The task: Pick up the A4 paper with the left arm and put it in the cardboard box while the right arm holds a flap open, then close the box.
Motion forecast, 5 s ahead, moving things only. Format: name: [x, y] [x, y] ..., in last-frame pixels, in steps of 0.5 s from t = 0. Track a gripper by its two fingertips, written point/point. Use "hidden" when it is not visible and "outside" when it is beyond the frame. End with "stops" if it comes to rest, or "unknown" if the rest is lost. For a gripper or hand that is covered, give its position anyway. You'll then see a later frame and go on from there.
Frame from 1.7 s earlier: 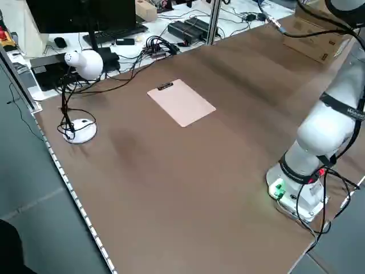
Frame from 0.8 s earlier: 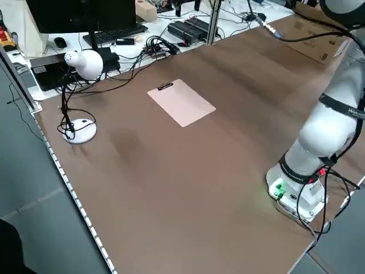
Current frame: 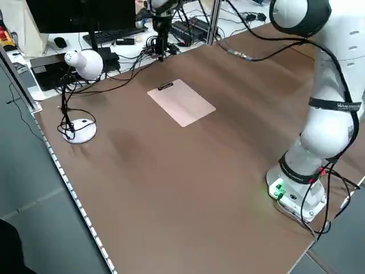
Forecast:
A4 paper on clipboard: [181, 103] [181, 103] [181, 103] [181, 103] [181, 103] [181, 103] [181, 103] [179, 103] [177, 103] [178, 86] [180, 69]
brown cardboard box: [318, 34] [319, 33] [319, 33] [320, 33] [321, 32] [321, 31] [321, 30] [317, 28] [313, 26] [301, 35] [290, 44]
left gripper: [160, 61]/[161, 56] [162, 68]/[162, 63] [164, 76]/[162, 70] [165, 81]/[163, 75] [166, 86]/[163, 80] [167, 90]/[163, 84] [168, 92]/[163, 85] [167, 90]/[163, 85] [167, 88]/[164, 85] [167, 74]/[164, 72] [167, 61]/[165, 59]
right gripper: outside outside outside outside outside [313, 8]/[316, 7] [313, 7]/[316, 6] [309, 5]/[313, 4] [306, 3]/[309, 2] [294, 12]/[297, 10] [282, 20]/[285, 19]

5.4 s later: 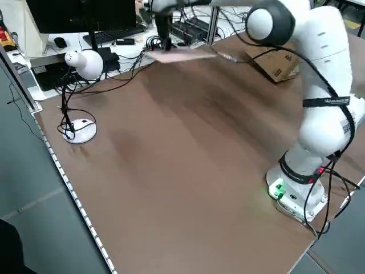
A4 paper on clipboard: [181, 55] [204, 35] [227, 14] [246, 1] [260, 1] [274, 2] [278, 4] [280, 5] [281, 7] [282, 9] [281, 11]

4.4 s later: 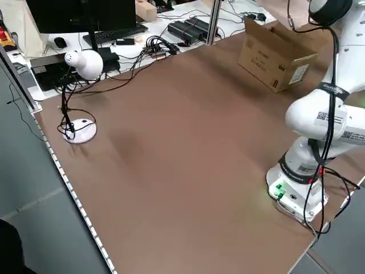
A4 paper on clipboard: [282, 8] [281, 11] [281, 13] [280, 16] [281, 22] [281, 28] [283, 32] [284, 36] [284, 38] [285, 41] [284, 43]
left gripper: outside outside outside [269, 3]/[267, 1] [270, 8]/[267, 5] [270, 13]/[268, 10] [271, 18]/[269, 15] [272, 21]/[269, 18] [272, 24]/[270, 21] [273, 27]/[270, 25] [272, 31]/[270, 28]

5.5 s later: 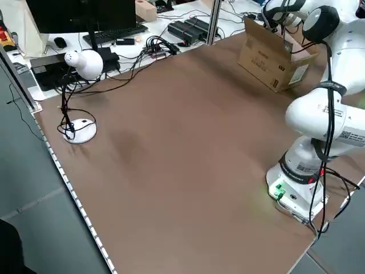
left gripper: [272, 35]/[269, 33] [272, 37]/[269, 34] [271, 38]/[268, 35] [270, 39]/[270, 37] [266, 40]/[278, 41] [263, 30]/[276, 33] [260, 21]/[274, 24] [257, 11]/[272, 16] [248, 19]/[256, 20] [238, 26]/[241, 24] [243, 28]/[245, 25]

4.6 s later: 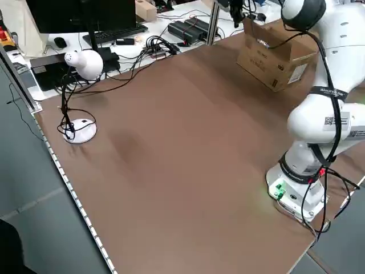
left gripper: [236, 28]/[238, 25] [245, 28]/[247, 25] [254, 27]/[256, 25] [259, 30]/[261, 27] [259, 32]/[261, 30] [259, 35]/[261, 32] [258, 36]/[260, 33] [258, 31]/[260, 29] [249, 22]/[249, 18] [229, 17]/[224, 9] [212, 14]/[210, 8]
right gripper: outside outside outside outside outside outside [309, 35]/[312, 34] [298, 41]/[301, 40] [292, 44]/[294, 43] stops

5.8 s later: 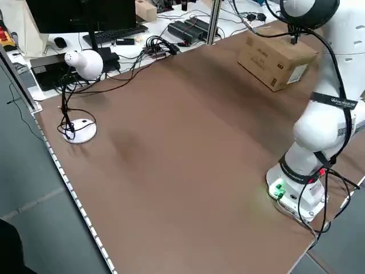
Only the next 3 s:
left gripper: [184, 11]/[188, 6] [192, 11]/[201, 6] [200, 12]/[215, 7] [204, 12]/[221, 7] [205, 12]/[221, 8] [203, 12]/[220, 8] [201, 12]/[219, 8]
right gripper: [293, 45]/[295, 43] [302, 33]/[310, 35] [311, 22]/[324, 27] [314, 18]/[330, 24] stops

